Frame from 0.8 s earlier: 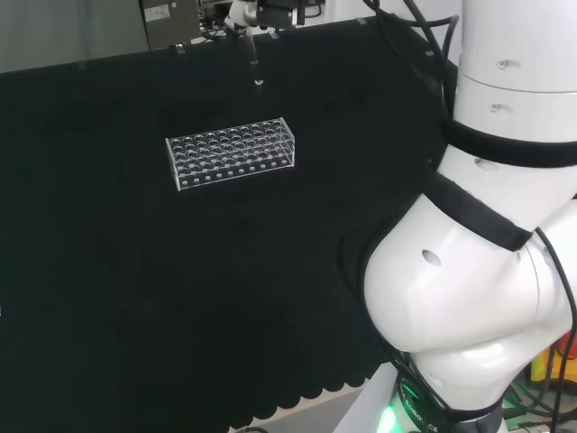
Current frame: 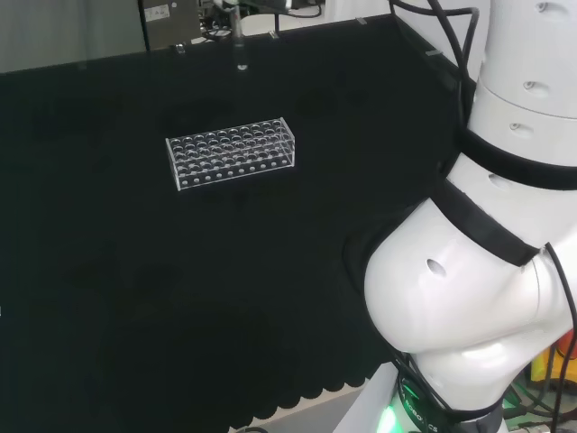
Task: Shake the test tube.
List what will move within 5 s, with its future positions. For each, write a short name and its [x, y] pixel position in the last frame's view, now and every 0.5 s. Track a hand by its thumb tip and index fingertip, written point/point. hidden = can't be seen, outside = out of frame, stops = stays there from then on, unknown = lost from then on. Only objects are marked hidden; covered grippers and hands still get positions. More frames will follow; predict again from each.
clear glass test tube: [238, 38] [197, 42] [199, 47] [262, 47] [287, 45] [255, 49] [222, 53] [215, 56] [255, 55] [310, 49] [304, 50]
robot hand: [233, 7]/[227, 10] [190, 10]/[185, 14] [192, 14]/[186, 18] [257, 14]/[250, 19] [281, 13]/[274, 17] [248, 18]/[242, 22] [215, 22]/[209, 26] [208, 24]/[202, 29] [248, 24]/[242, 28] [303, 19]/[296, 22] [298, 19]/[291, 23]

